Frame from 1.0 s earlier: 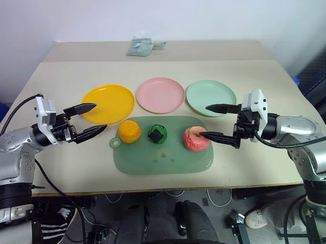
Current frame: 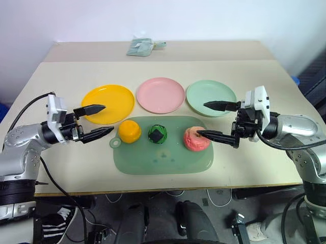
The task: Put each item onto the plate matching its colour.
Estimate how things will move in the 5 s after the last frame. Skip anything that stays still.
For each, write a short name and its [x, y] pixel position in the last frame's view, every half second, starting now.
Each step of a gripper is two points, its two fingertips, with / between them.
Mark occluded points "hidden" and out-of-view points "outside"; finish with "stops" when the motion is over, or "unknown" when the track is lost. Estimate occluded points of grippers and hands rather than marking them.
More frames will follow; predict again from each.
yellow round fruit: [129, 131] [130, 131] [125, 124] [98, 90] [104, 98] [103, 99] [105, 99] [105, 99] [102, 100] stops
green ball with black patch: [157, 134] [157, 134] [157, 134] [157, 134] [157, 134] [156, 134] [156, 134] [166, 127] [211, 93] [217, 91] [216, 95]
left gripper: [106, 107]/[115, 128] [121, 115]/[130, 136] [124, 115]/[135, 131] [97, 86]/[112, 91] [104, 92]/[116, 100] [115, 89]/[127, 108] [115, 110]/[122, 132] [114, 112]/[121, 134] [117, 104]/[127, 124] [119, 104]/[129, 124] [122, 106]/[130, 127]
right gripper: [203, 105]/[196, 132] [196, 102]/[190, 130] [191, 97]/[184, 125] [192, 81]/[177, 102] [188, 83]/[174, 105] [177, 95]/[165, 118] [158, 119]/[150, 137] [165, 120]/[158, 131] [211, 86]/[204, 95] [213, 92]/[206, 103] [206, 108]/[199, 124]

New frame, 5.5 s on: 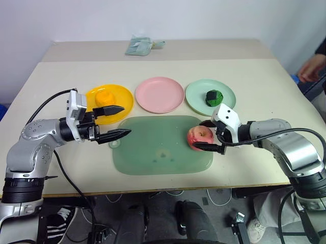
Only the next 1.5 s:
pinkish red apple: [200, 138] [187, 125] [172, 108] [161, 97]
left gripper: [125, 108]/[131, 130] [121, 106]/[131, 126] [117, 104]/[130, 121] [114, 102]/[129, 117]
right gripper: [199, 124]/[192, 144] [186, 113]/[179, 130] [171, 97]/[162, 110] [162, 76]/[148, 87]

